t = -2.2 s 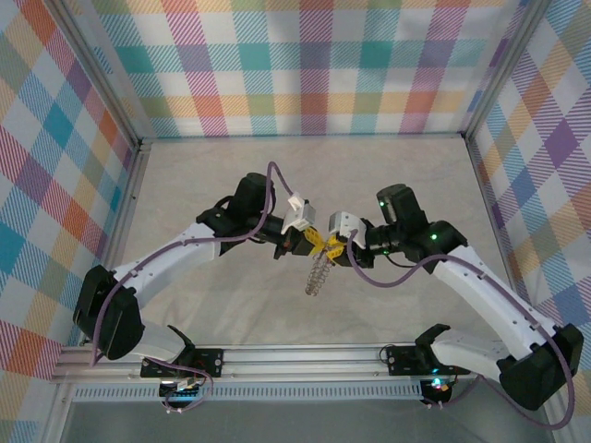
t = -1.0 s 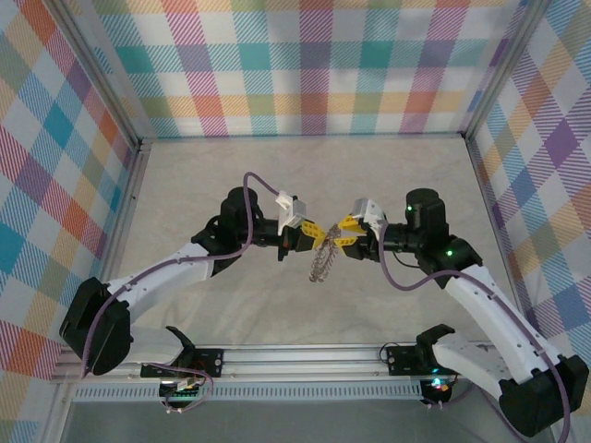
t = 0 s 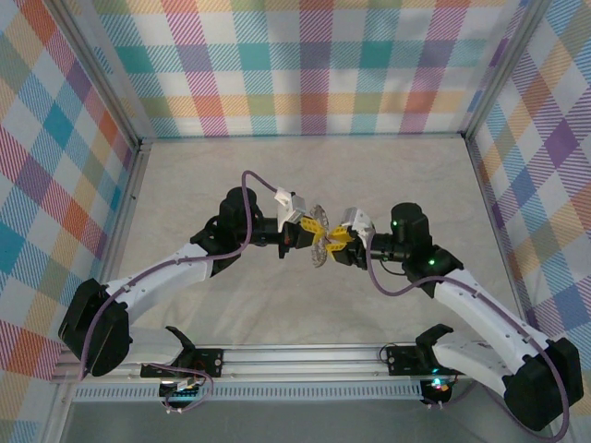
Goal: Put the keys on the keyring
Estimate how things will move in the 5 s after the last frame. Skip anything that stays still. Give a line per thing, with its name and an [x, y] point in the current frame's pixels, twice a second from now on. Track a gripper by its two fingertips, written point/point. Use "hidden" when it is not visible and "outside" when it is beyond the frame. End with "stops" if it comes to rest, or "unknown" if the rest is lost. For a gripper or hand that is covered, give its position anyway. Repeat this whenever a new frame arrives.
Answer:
metal disc with keyrings: [319, 236] [321, 242] [321, 248] [322, 248] [323, 250] [327, 254] stops
robot's left gripper: [324, 232]/[324, 232] [324, 233]/[324, 233] [325, 234]/[325, 234] [327, 232]/[327, 232] [328, 231]/[328, 231] [328, 233]/[328, 233] [327, 238]/[327, 238] [326, 239]/[326, 239] [326, 240]/[326, 240] [326, 243]/[326, 243] [326, 246]/[326, 246]
robot's right gripper: [326, 246]/[330, 237] [332, 252]/[337, 239] [331, 255]/[337, 241] [326, 244]/[329, 236] [329, 239]/[330, 238] [333, 239]/[333, 238] [334, 238]/[334, 237] [335, 239]/[335, 238] [333, 236]/[333, 236] [338, 239]/[338, 239] [341, 236]/[341, 235]

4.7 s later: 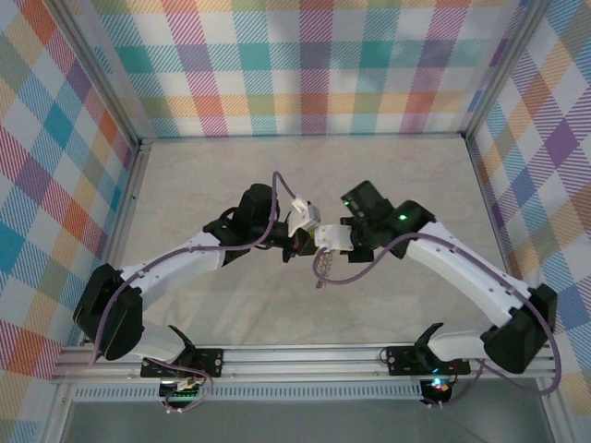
metal disc with keyrings: [324, 258] [323, 256] [326, 246] [324, 237] [321, 231] [307, 227] [292, 222] [289, 225] [296, 237] [319, 246] [328, 246]
key with black tag: hidden hidden hidden hidden [298, 247] [287, 250] [276, 253] [275, 254] [276, 255] [290, 265] [301, 267]
key with red tag: hidden hidden hidden [329, 216] [327, 213] hidden hidden hidden hidden hidden [367, 252]
robot's left gripper: [327, 244]/[327, 244] [327, 243]/[327, 243] [326, 232]/[329, 240] [300, 211]/[311, 229] [241, 198]/[265, 207] [182, 205]/[216, 197] [176, 212]/[209, 200] [177, 219]/[209, 206] [180, 224]/[211, 211] [179, 230]/[209, 215] [163, 239]/[193, 220]
robot's right gripper: [342, 246]/[342, 245] [338, 230]/[338, 229] [336, 218]/[336, 218] [333, 211]/[333, 211] [332, 203]/[331, 203] [320, 204]/[320, 203] [292, 201]/[291, 201] [295, 209]/[295, 209] [328, 234]/[328, 234] [362, 252]/[362, 252] [383, 265]/[385, 235]

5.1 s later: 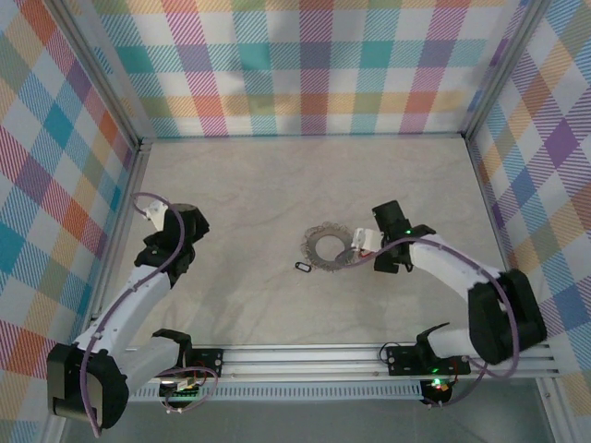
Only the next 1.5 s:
robot's left gripper: [159, 235]/[190, 216] [154, 218]/[188, 205] [180, 227]/[212, 223] [187, 222]/[217, 218]
robot's right gripper: [383, 260]/[388, 228] [375, 211]/[407, 191] [383, 222]/[413, 217] [386, 214]/[416, 212]

